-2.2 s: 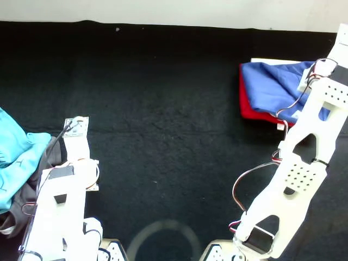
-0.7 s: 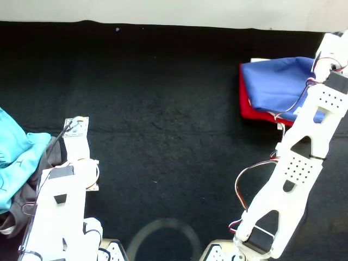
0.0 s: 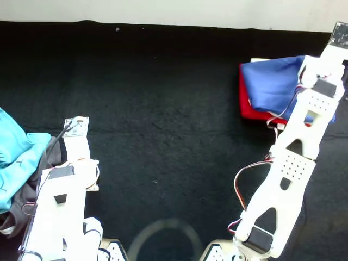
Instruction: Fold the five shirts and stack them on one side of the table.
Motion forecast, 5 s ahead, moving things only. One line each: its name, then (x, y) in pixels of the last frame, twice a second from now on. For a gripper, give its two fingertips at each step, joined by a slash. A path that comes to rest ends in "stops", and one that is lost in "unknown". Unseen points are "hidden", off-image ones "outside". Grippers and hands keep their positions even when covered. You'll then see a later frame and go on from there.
folded blue shirt: (290, 89) (290, 91) (290, 91) (289, 92) (289, 92) (287, 94) stops
left gripper: (83, 173)/(77, 173) (83, 173)/(77, 173) (83, 173)/(77, 173) (83, 173)/(77, 173) (83, 173)/(77, 173) (83, 173)/(77, 173) (83, 173)/(77, 173) (83, 173)/(77, 173) (83, 173)/(77, 173) (83, 173)/(77, 173) (75, 173)/(68, 172)
right gripper: (309, 70)/(321, 74) (309, 87)/(322, 91) (304, 90)/(318, 94) (295, 83)/(309, 87) (287, 76)/(300, 79) (271, 87)/(285, 90) (273, 76)/(288, 79) (277, 98)/(294, 101) (255, 151)/(269, 152) (243, 191)/(252, 192) (245, 191)/(252, 192)

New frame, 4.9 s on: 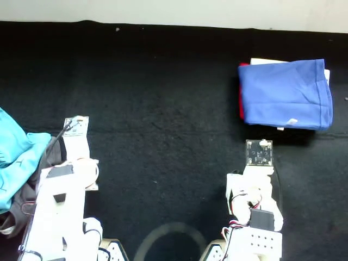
turquoise printed shirt: (15, 157) (15, 155) (16, 154) (22, 152) (28, 149) (33, 150) stops
dark gray shirt: (26, 188) (26, 187) (26, 186) (28, 185) (30, 184) (34, 185) (37, 186) stops
left gripper: (82, 172)/(77, 172) (46, 176)/(35, 169) (19, 177)/(4, 164) (33, 162)/(17, 152) (46, 147)/(31, 141) (51, 142)/(29, 135) (39, 164)/(10, 155) (39, 173)/(10, 165) (40, 152)/(23, 148) (59, 159)/(29, 148) (48, 160)/(36, 156)

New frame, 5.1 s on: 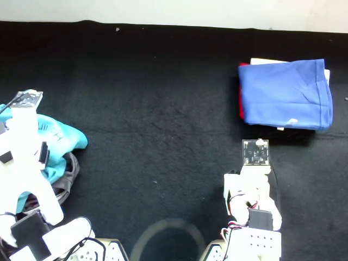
turquoise printed shirt: (33, 150) (32, 148) (64, 143) (112, 145) (162, 151) (162, 151) (162, 151) (162, 151) (162, 151) (158, 139) (159, 139)
dark gray shirt: (38, 185) (39, 183) (33, 184) (34, 181) (37, 178) (34, 178) (25, 179) stops
left gripper: (43, 160)/(37, 158) (39, 146)/(33, 144) (86, 117)/(80, 114) (94, 127)/(78, 120) (89, 148)/(61, 136) (42, 184)/(29, 178) (7, 190)/(1, 187) (7, 179)/(1, 176) (18, 170)/(3, 166) (24, 166)/(3, 160) (30, 160)/(5, 155)
right gripper: (243, 191)/(250, 192) (243, 191)/(250, 192) (243, 191)/(250, 192) (243, 191)/(250, 192) (243, 191)/(250, 192) (242, 191)/(250, 192) (242, 192)/(250, 192) (226, 192)/(236, 189) (188, 189)/(197, 183) (214, 123)/(220, 121) (211, 121)/(227, 117)

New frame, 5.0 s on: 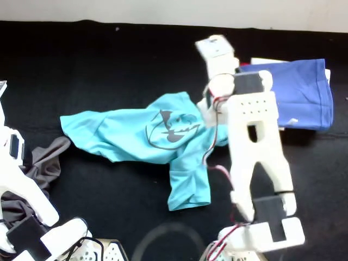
turquoise printed shirt: (159, 139) (159, 139) (159, 139) (159, 140) (159, 140) (159, 140) (159, 140) (162, 140) (177, 137) (191, 134) (197, 133)
left gripper: (30, 160)/(5, 155) (30, 160)/(5, 155) (31, 160)/(6, 155) (33, 159)/(8, 153) (39, 155)/(15, 149) (47, 153)/(23, 145) (49, 155)/(25, 147) (56, 157)/(32, 148) (83, 157)/(62, 146) (110, 156)/(91, 143) (133, 161)/(116, 147)
right gripper: (211, 121)/(227, 117) (188, 176)/(201, 166) (179, 201)/(188, 191) (199, 176)/(206, 173) (223, 152)/(235, 150) (197, 177)/(211, 171) (198, 189)/(210, 182) (206, 192)/(216, 187) (242, 165)/(250, 162) (278, 137)/(284, 138) (293, 126)/(298, 128)

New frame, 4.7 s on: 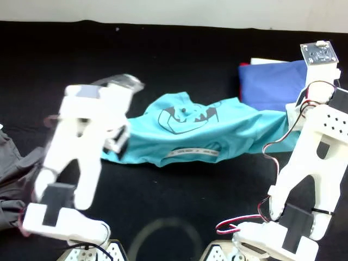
turquoise printed shirt: (197, 133) (197, 133) (198, 135) (199, 139) (201, 141) (202, 144) (202, 144) (205, 142) (208, 141) stops
left gripper: (121, 156)/(103, 142) (136, 161)/(123, 151) (130, 142)/(126, 138) (127, 116)/(121, 112) (132, 115)/(121, 108) (137, 113)/(121, 104) (40, 135)/(20, 131) (10, 154)/(0, 151) (16, 151)/(1, 148) (23, 146)/(1, 143) (24, 144)/(2, 141)
right gripper: (293, 126)/(298, 128) (292, 127)/(298, 129) (285, 127)/(297, 131) (277, 128)/(296, 133) (273, 129)/(293, 133) (269, 129)/(289, 133) (182, 178)/(196, 167) (170, 178)/(178, 171) (173, 160)/(181, 155) (177, 158)/(188, 153) (189, 163)/(200, 159)

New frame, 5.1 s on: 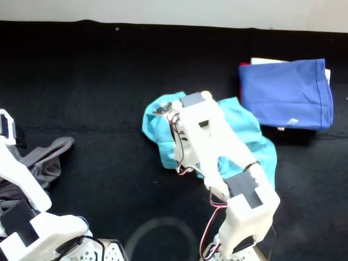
turquoise printed shirt: (209, 140) (209, 140) (209, 140) (225, 140) (246, 140) (259, 144) (260, 149) (260, 149) (260, 150) (261, 148) (249, 121)
left gripper: (24, 144)/(2, 140) (28, 141)/(3, 138) (32, 147)/(7, 143) (51, 141)/(28, 136) (75, 133)/(53, 126) (125, 131)/(105, 120) (188, 160)/(173, 144) (205, 175)/(191, 159) (206, 179)/(201, 175) (200, 163)/(196, 159) (146, 115)/(141, 112)
right gripper: (191, 164)/(202, 160) (198, 167)/(212, 163) (200, 174)/(211, 169) (240, 158)/(249, 156) (290, 136)/(297, 136) (327, 130)/(332, 132) (336, 139)/(341, 142) (336, 139)/(341, 142) (335, 140)/(340, 144) (335, 140)/(340, 144) (322, 81)/(329, 83)

